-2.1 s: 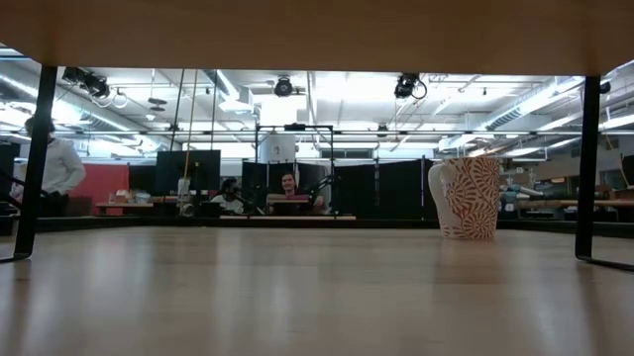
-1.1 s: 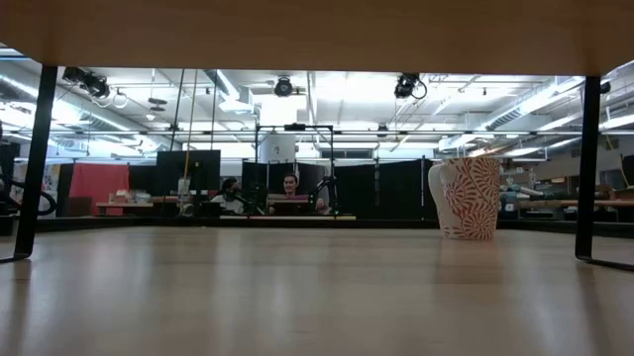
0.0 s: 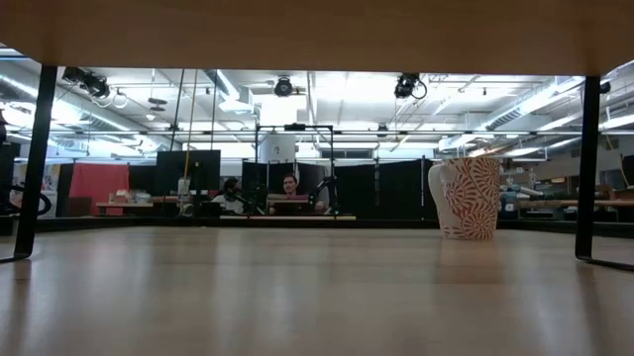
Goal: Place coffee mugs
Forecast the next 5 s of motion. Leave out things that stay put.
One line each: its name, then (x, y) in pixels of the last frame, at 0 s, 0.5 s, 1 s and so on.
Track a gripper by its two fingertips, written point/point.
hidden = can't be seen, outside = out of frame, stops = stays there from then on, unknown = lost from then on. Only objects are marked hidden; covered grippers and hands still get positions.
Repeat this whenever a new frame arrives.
white mug with red leaf pattern: (466, 198) (466, 198) (466, 198) (466, 198) (460, 191) (421, 157) (360, 63) hidden hidden hidden hidden
right gripper: outside (446, 110)/(438, 102) (471, 157)/(463, 151) (477, 179)/(468, 176) (470, 178)/(464, 176) (428, 144)/(423, 141) outside outside outside outside outside

